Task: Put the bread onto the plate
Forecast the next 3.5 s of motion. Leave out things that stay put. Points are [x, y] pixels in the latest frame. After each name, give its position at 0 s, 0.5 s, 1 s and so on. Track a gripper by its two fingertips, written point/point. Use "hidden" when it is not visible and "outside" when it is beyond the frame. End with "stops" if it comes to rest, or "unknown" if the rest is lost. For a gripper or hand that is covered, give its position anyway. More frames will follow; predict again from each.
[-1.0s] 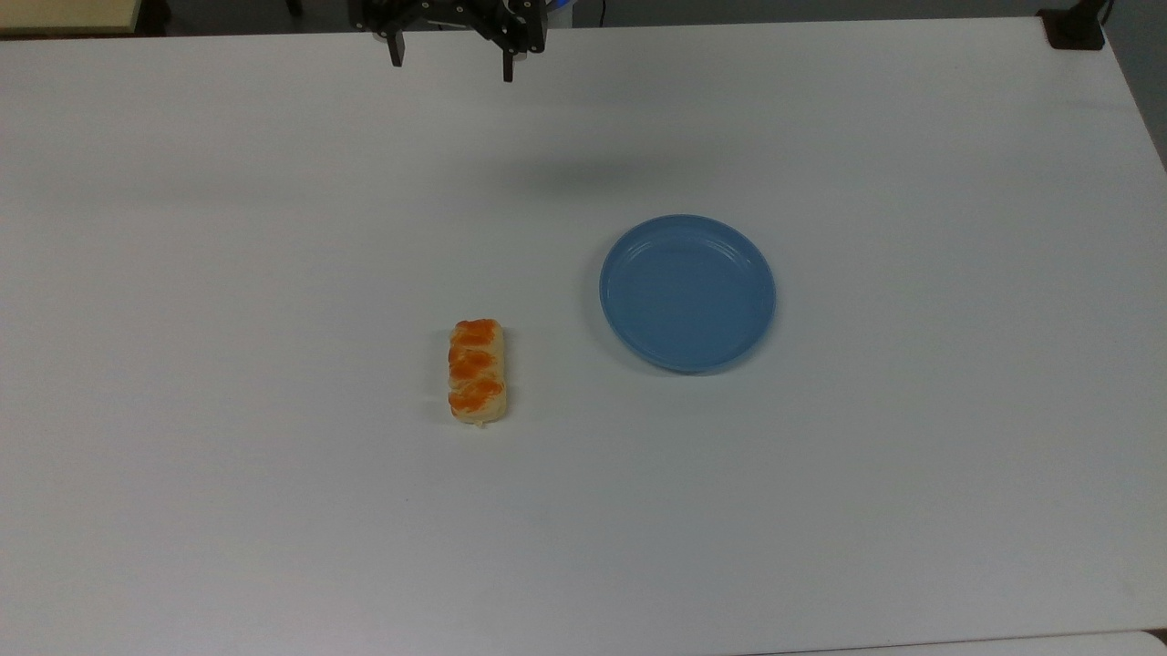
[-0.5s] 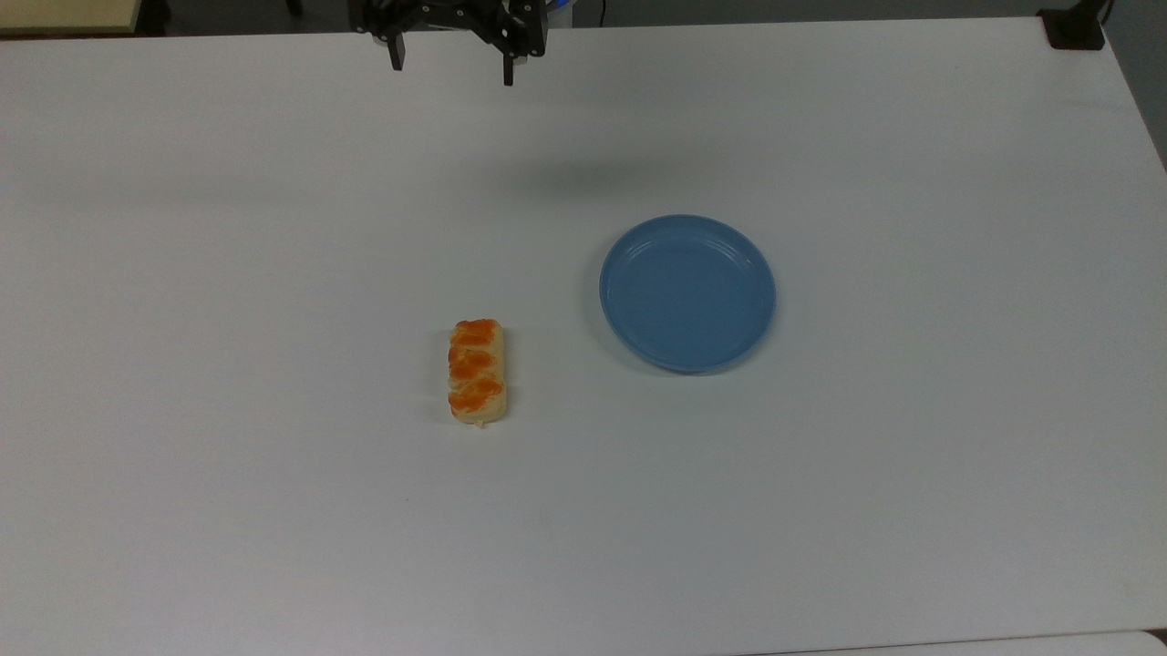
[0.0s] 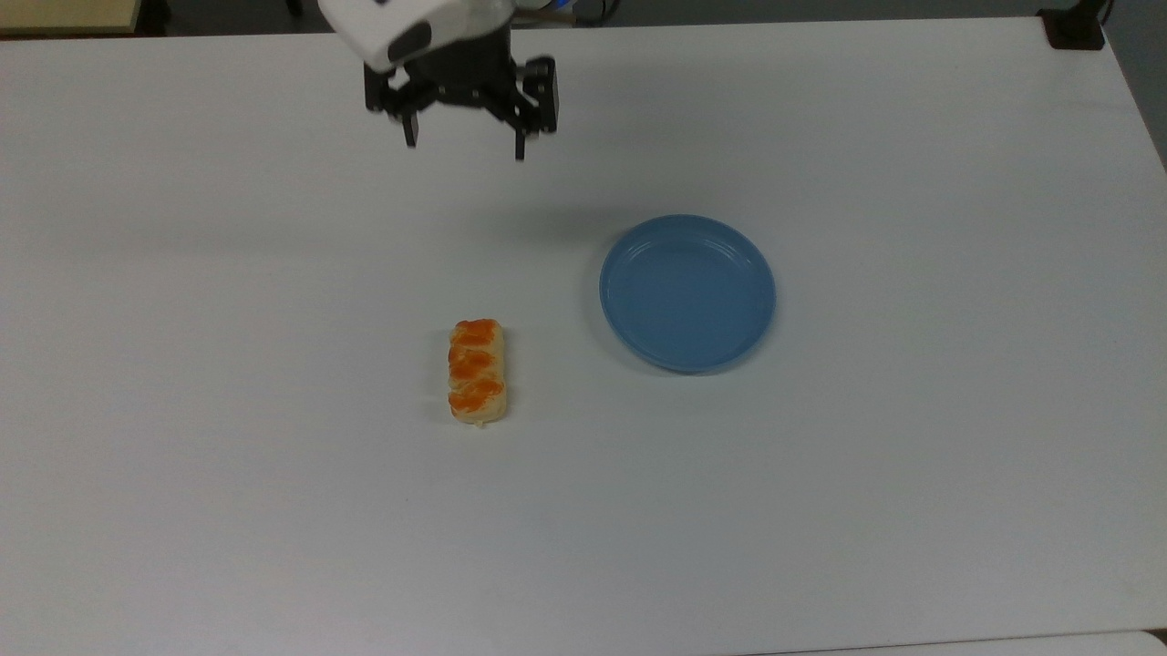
bread loaf: [478, 372] [478, 372] [478, 372] [485, 374] [577, 288] [714, 261] [700, 281] [700, 281]
black robot gripper: [410, 146]/[520, 159] [433, 309]/[530, 318] [445, 372]/[529, 380] [465, 370]/[505, 372] [553, 286]/[597, 280] [694, 264]/[734, 247] [659, 285]/[737, 260] [569, 197]/[667, 208]

